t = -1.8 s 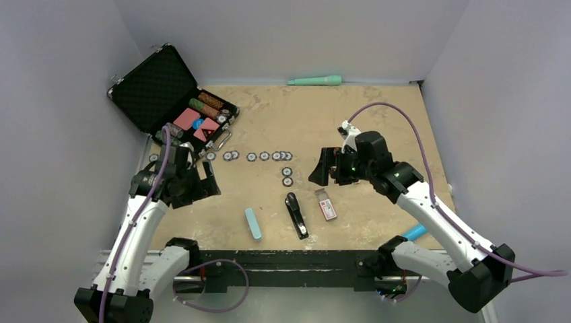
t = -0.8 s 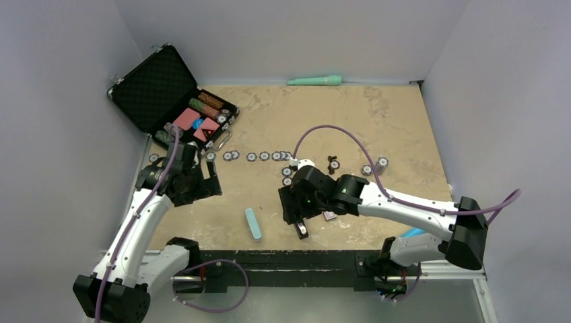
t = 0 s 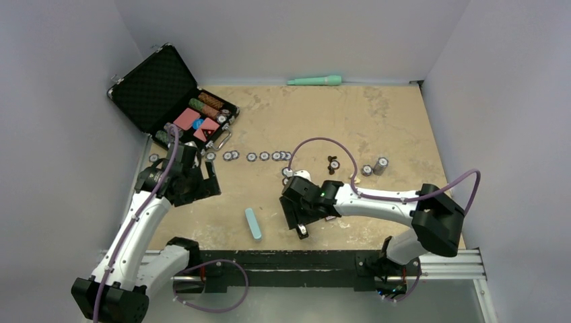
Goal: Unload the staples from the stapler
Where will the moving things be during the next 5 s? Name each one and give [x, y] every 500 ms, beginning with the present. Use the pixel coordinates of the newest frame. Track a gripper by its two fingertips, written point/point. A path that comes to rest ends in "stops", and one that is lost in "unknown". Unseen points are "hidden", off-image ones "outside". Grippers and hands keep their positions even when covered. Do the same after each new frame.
black stapler: [296, 215] [297, 215] [295, 212] [281, 195] [271, 171] [259, 144] [254, 128] [252, 126] [249, 127] [250, 139] [246, 164]
robot's left gripper: [193, 200]/[219, 192] [192, 199]/[217, 192] [191, 199]/[216, 192] [190, 199]/[215, 191] [197, 192]/[223, 185] [236, 138]/[248, 136] [245, 116]/[248, 121] [248, 111]/[250, 116] [249, 115]/[250, 116] [246, 127]/[250, 126] [241, 160]/[248, 155]
robot's right gripper: [291, 224]/[312, 216] [298, 228]/[307, 224] [299, 225]/[304, 223] [277, 207]/[283, 204] [276, 182]/[281, 180] [258, 159]/[262, 157] [254, 145]/[256, 144] [253, 147]/[254, 145] [249, 149]/[250, 147] [253, 145]/[264, 140] [277, 144]/[293, 146]

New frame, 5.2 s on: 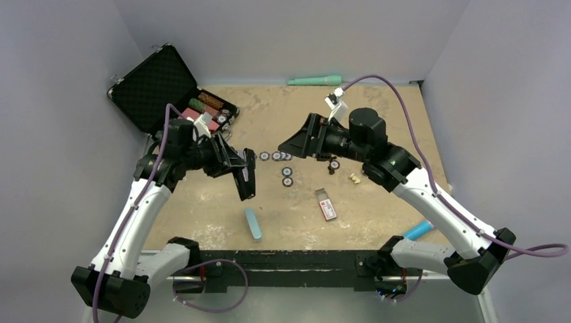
black stapler: [244, 174] [244, 183] [253, 175] [257, 169] [258, 167] [258, 167] [260, 167] [262, 169] [265, 173] [259, 170] [255, 165]
robot's left gripper: [239, 167]/[246, 162] [237, 178]/[246, 173] [249, 169]/[258, 166] [254, 161]/[262, 158] [254, 161]/[263, 158] [255, 161]/[264, 158] [256, 161]/[265, 158] [256, 162]/[265, 159] [256, 165]/[264, 161] [253, 164]/[262, 161] [248, 160]/[257, 157]
robot's right gripper: [280, 146]/[295, 148] [281, 163]/[291, 165] [272, 153]/[273, 154] [267, 152]/[267, 152] [264, 150]/[264, 150] [265, 153]/[265, 153] [266, 154]/[266, 154] [268, 158]/[268, 158] [276, 173]/[276, 173] [283, 191]/[283, 191] [279, 186]/[293, 184]

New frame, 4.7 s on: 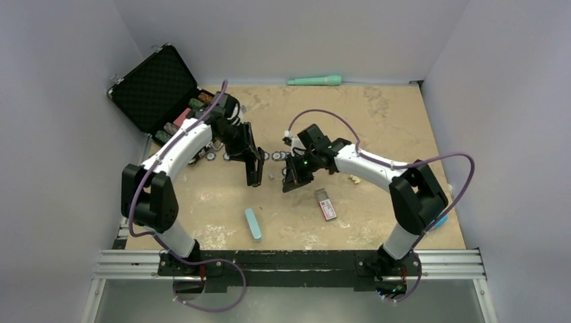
black stapler: [254, 167] [256, 164] [262, 151] [270, 128] [272, 113] [274, 102] [273, 103] [270, 106] [275, 117] [292, 140] [303, 157]
robot's left gripper: [250, 161]/[259, 158] [249, 159]/[258, 155] [255, 150]/[263, 144] [265, 122]/[270, 115] [269, 104]/[273, 96] [271, 94]/[274, 87] [269, 97]/[272, 90] [268, 96]/[270, 89] [239, 116]/[255, 103] [198, 173]/[225, 166] [187, 194]/[216, 188]
robot's right gripper: [284, 190]/[284, 190] [278, 180]/[296, 177] [280, 149]/[294, 148] [279, 135]/[287, 137] [277, 126]/[281, 128] [273, 122]/[276, 124] [271, 123]/[272, 124] [266, 126]/[267, 127] [268, 135]/[271, 137] [291, 159]/[297, 161] [300, 172]/[307, 173]

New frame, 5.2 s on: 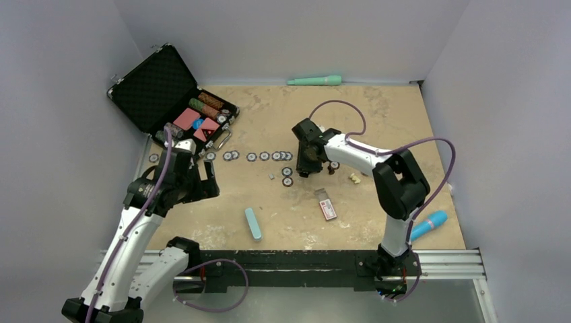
light blue stapler: [253, 224] [253, 224] [253, 224] [253, 224] [253, 224] [253, 224] [253, 223] [255, 220] [259, 198] [264, 172] [276, 157]
robot's left gripper: [190, 195]/[218, 189] [191, 194]/[219, 188] [197, 194]/[224, 189] [212, 202]/[236, 196] [228, 204]/[248, 199] [236, 209]/[254, 204] [242, 214]/[254, 211] [246, 212]/[255, 210] [259, 183]/[267, 184] [254, 155]/[262, 156] [268, 140]/[275, 142]
robot's right gripper: [301, 171]/[308, 172] [292, 173]/[314, 172] [287, 166]/[312, 165] [289, 167]/[313, 167] [290, 170]/[314, 171] [292, 174]/[315, 175] [293, 179]/[316, 180] [292, 179]/[315, 180] [286, 172]/[309, 171] [277, 154]/[298, 152] [288, 145]/[297, 138]

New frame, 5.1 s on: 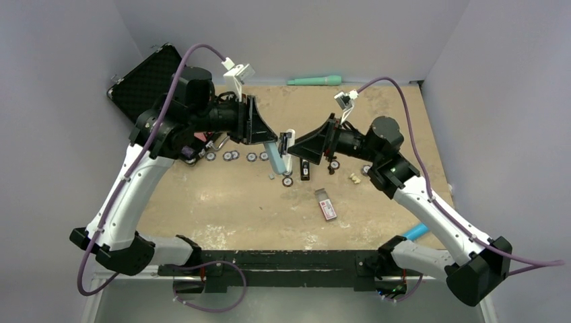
light blue stapler: [280, 153] [283, 152] [288, 149] [288, 150] [284, 153] [281, 148] [279, 143] [271, 153] [250, 182] [231, 200] [233, 199]
robot's left gripper: [271, 133]/[277, 136] [275, 132]/[281, 134] [281, 128]/[286, 129] [282, 128]/[287, 129] [265, 143]/[283, 145] [268, 163]/[280, 164] [282, 155]/[285, 155] [273, 158]/[279, 158] [243, 192]/[251, 191] [227, 208]/[236, 207] [218, 203]/[244, 201]
robot's right gripper: [288, 149]/[295, 141] [290, 154]/[290, 144] [290, 155]/[289, 148] [289, 151]/[288, 149] [284, 154]/[285, 153] [283, 152]/[283, 152] [281, 147]/[280, 146] [276, 142]/[280, 142] [290, 180]/[304, 181] [288, 231]/[300, 229] [294, 249]/[305, 246]

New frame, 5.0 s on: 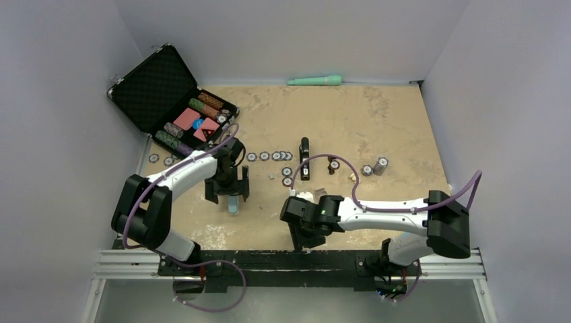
robot's right gripper: [296, 249]/[308, 246] [302, 249]/[314, 246] [304, 250]/[313, 247] [305, 249]/[310, 247] [305, 249]/[309, 248] [292, 237]/[300, 233] [281, 218]/[302, 209] [277, 228]/[296, 222] [282, 234]/[297, 230] [280, 238]/[291, 235] [279, 239]/[289, 236]

